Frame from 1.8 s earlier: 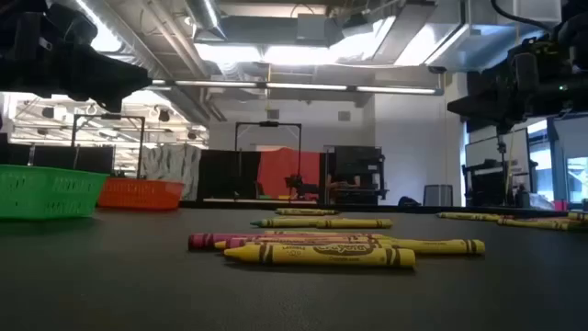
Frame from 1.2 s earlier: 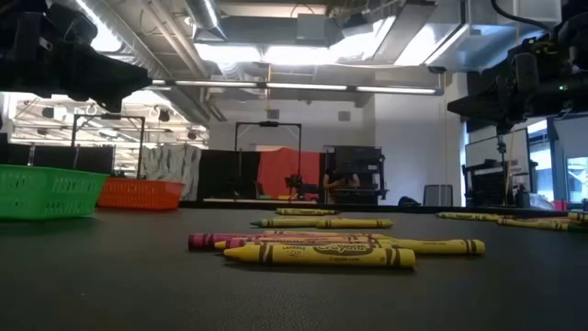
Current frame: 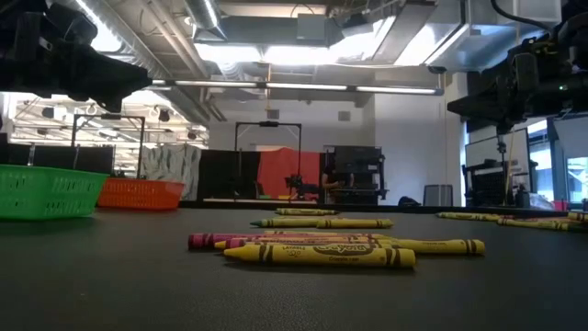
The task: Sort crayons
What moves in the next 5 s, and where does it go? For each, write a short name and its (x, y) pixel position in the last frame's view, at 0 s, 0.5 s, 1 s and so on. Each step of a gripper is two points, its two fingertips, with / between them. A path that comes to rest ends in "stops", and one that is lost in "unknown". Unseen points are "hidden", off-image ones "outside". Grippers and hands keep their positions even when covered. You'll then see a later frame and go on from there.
left gripper: (153, 81)/(148, 79) (153, 81)/(148, 79) (153, 81)/(148, 79) (160, 78)/(158, 81) (167, 75)/(169, 82) (194, 72)/(195, 80) (247, 111)/(243, 115) (287, 151)/(283, 154) (291, 186)/(287, 188) (287, 209)/(280, 208) (288, 214)/(282, 211)
right gripper: (447, 106)/(448, 109) (447, 106)/(448, 109) (447, 106)/(448, 109) (447, 96)/(449, 99) (447, 86)/(449, 89) (442, 79)/(444, 83) (420, 80)/(421, 83) (411, 54)/(413, 58) (407, 53)/(409, 57) (400, 63)/(401, 67) (400, 63)/(401, 67)

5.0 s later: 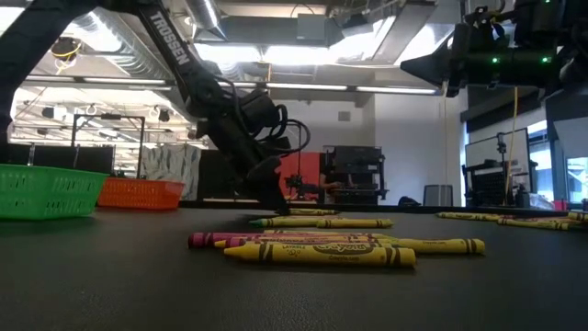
orange crayon: (300, 212) (298, 211) (281, 190) (207, 140) (169, 150) (147, 171) hidden hidden hidden hidden hidden
left gripper: (288, 214)/(282, 211) (284, 213)/(280, 210) (265, 190)/(262, 188) (196, 138)/(194, 136) (160, 149)/(158, 147) (148, 167)/(145, 165) (187, 153)/(183, 150) (230, 154)/(225, 153) (273, 155)/(268, 156) (287, 173)/(281, 173) (293, 196)/(288, 195)

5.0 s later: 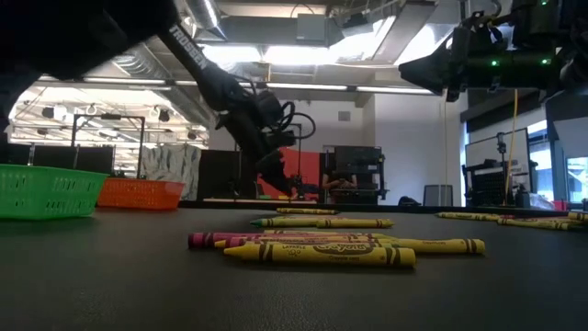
green crayon: (309, 212) (309, 212) (309, 212) (309, 212) (307, 213) (307, 213) (306, 211) (302, 204) (299, 198) (270, 127) (192, 84)
left gripper: (293, 196)/(288, 195) (290, 203)/(285, 203) (285, 209)/(279, 207) (283, 209)/(278, 208) (284, 197)/(280, 196) (283, 197)/(278, 195) (281, 198)/(276, 196) (279, 196)/(275, 194) (278, 194)/(274, 192) (253, 127)/(250, 125) (173, 81)/(170, 79)

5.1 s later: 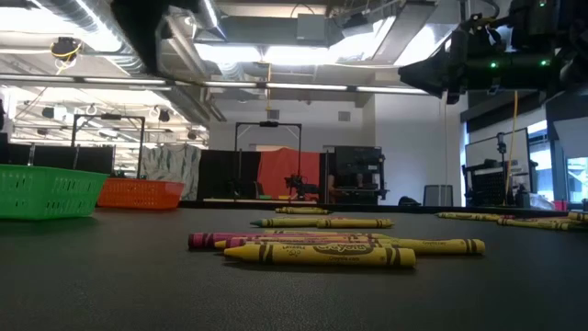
green crayon: (175, 79) (81, 102) (49, 132) (22, 155) hidden hidden hidden hidden hidden hidden hidden
left gripper: (154, 74)/(152, 73) (65, 98)/(62, 96) (24, 124)/(21, 121) (5, 154)/(3, 150) (8, 167)/(13, 165) (122, 99)/(120, 96) (203, 112)/(198, 110) (265, 138)/(259, 139) (288, 156)/(281, 158) (311, 175)/(303, 177) (313, 184)/(306, 186)

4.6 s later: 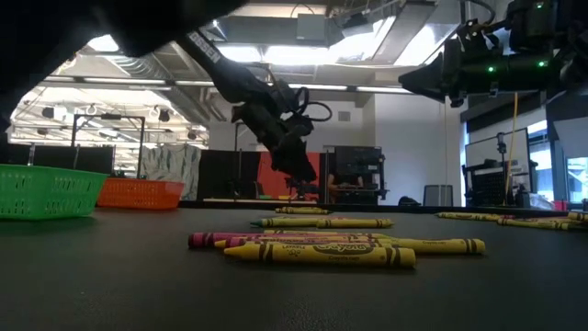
green crayon: (300, 211) (300, 211) (300, 211) (300, 211) (300, 211) (300, 211) (300, 211) (297, 186) (285, 147) (230, 101) (132, 95)
left gripper: (315, 178)/(308, 181) (312, 185)/(305, 187) (310, 192)/(303, 193) (306, 199)/(298, 199) (294, 205)/(288, 204) (283, 211)/(279, 209) (282, 212)/(278, 210) (280, 186)/(277, 184) (270, 145)/(267, 143) (213, 99)/(210, 96) (113, 89)/(111, 86)

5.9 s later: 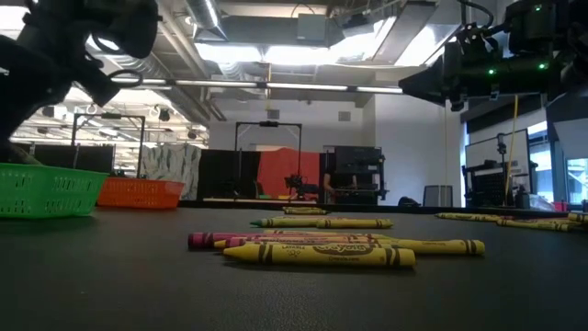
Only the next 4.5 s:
green crayon: (306, 211) (306, 211) (306, 211) (306, 211) (306, 211) (304, 211) (302, 211) (301, 211) (291, 187) (260, 129)
left gripper: (0, 150)/(0, 144) (110, 121)/(108, 116) (217, 114)/(213, 112) (273, 171)/(267, 172) (286, 199)/(280, 197) (288, 211)/(283, 207) (288, 215)/(284, 211) (288, 215)/(284, 211) (275, 188)/(272, 186) (240, 127)/(237, 125)

